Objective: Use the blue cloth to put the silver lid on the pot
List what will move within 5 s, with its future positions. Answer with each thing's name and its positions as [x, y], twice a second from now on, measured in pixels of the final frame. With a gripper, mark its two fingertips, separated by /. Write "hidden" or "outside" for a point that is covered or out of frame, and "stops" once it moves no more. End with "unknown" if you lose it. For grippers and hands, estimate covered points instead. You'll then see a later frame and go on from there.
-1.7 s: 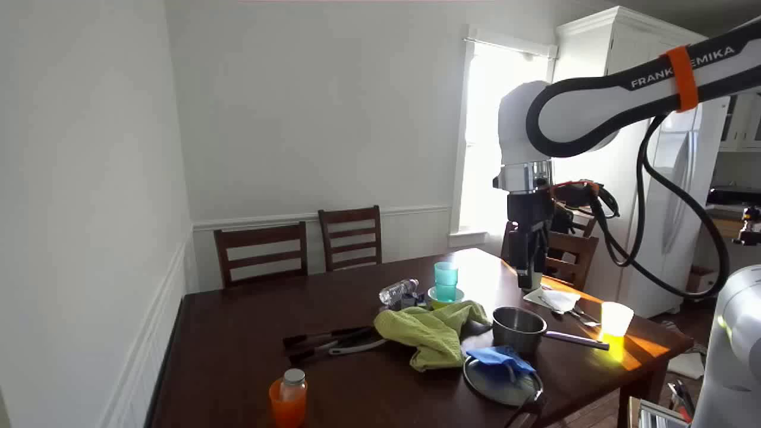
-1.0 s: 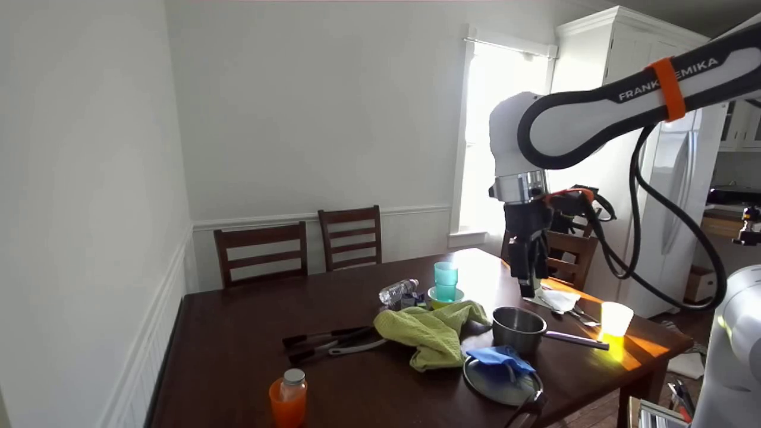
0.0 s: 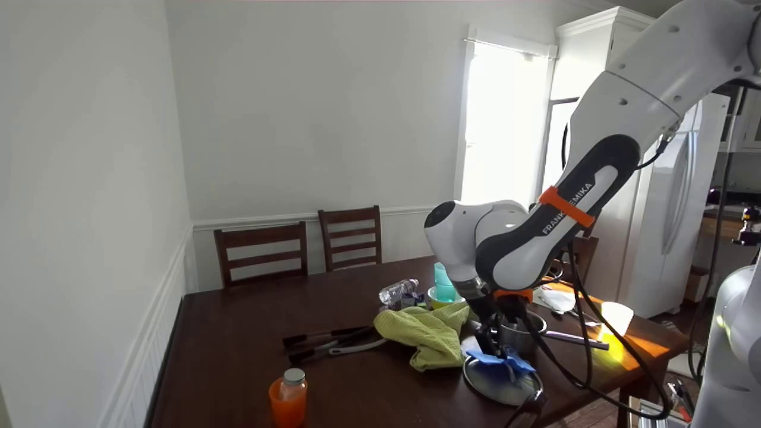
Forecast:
blue cloth: [501, 359] [501, 359] [501, 359] [500, 361] [499, 363] [499, 364] [499, 365] [500, 364] [502, 364] [507, 365] [514, 367]
gripper: [512, 322]/[501, 354] [511, 331]/[501, 364] [507, 333]/[495, 366] [500, 345]/[483, 376] [492, 351]/[477, 381] [491, 359]/[480, 384] [487, 366]/[484, 374] [486, 366]/[485, 370] [486, 368]/[486, 368] [492, 366]/[492, 366] [495, 356]/[495, 356]

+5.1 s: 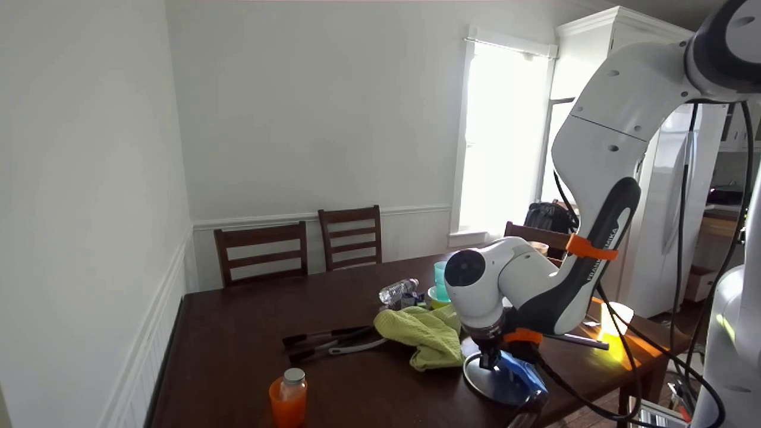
gripper: [494, 355]/[494, 356] [486, 349]/[486, 350] [478, 345]/[478, 346] [475, 350]/[475, 359] [479, 339]/[475, 366] [485, 328]/[479, 362] [501, 337]/[494, 370] [517, 349]/[503, 377] [515, 359]/[497, 382] [515, 349]/[496, 371] [513, 330]/[493, 352]

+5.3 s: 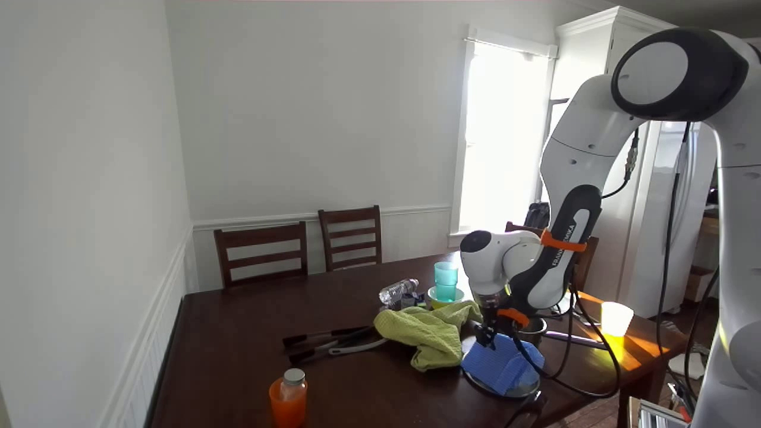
blue cloth: [502, 363] [502, 363] [502, 368] [502, 371] [502, 369] [500, 362] [503, 348] [508, 330] [517, 318] [529, 312] [531, 312]
silver pot lid: [501, 373] [501, 373] [501, 373] [501, 373] [499, 369] [497, 364] [499, 351] [504, 334] [513, 323] [525, 318] [528, 317]
gripper: [511, 325]/[491, 346] [506, 328]/[485, 348] [509, 342]/[487, 362] [507, 354]/[491, 369] [501, 361]/[496, 365] [496, 360]/[496, 360] [492, 344]/[492, 344] [499, 327]/[499, 327] [520, 315]/[520, 315] [528, 310]/[528, 310] [529, 312]/[529, 312]

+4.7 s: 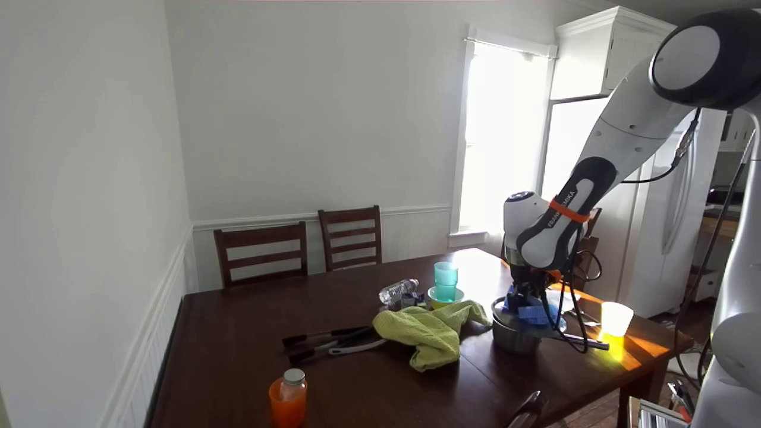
blue cloth: [533, 310] [530, 313] [528, 315] [525, 316] [521, 314] [518, 314] [517, 313] [515, 312] stops
gripper: [528, 311]/[528, 311] [527, 311]/[527, 311] [523, 315]/[523, 315] [519, 314]/[519, 314] [517, 312]/[514, 314] [521, 307]/[507, 314] [524, 303]/[504, 313] [524, 300]/[504, 310] [523, 297]/[506, 306] [518, 298]/[511, 301] [514, 295]/[513, 296]

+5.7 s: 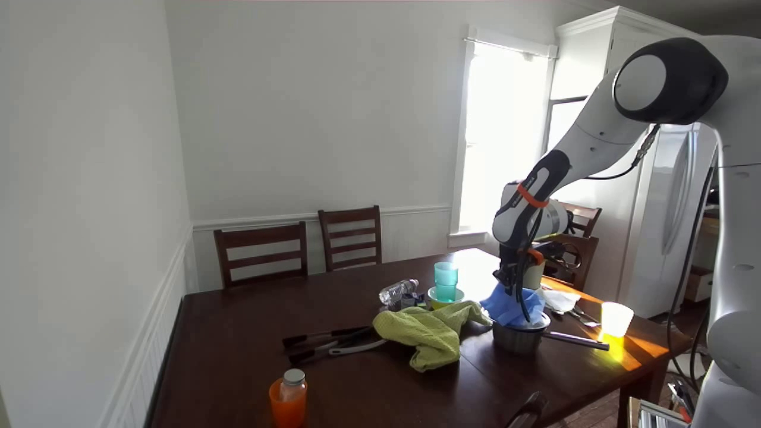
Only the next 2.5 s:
blue cloth: [512, 304] [501, 300] [488, 307] [488, 333] [510, 371] [510, 371]
gripper: [510, 292]/[509, 293] [502, 287]/[501, 287] [488, 292]/[487, 293] [480, 308]/[475, 311] [487, 306]/[473, 314] [514, 290]/[496, 298]

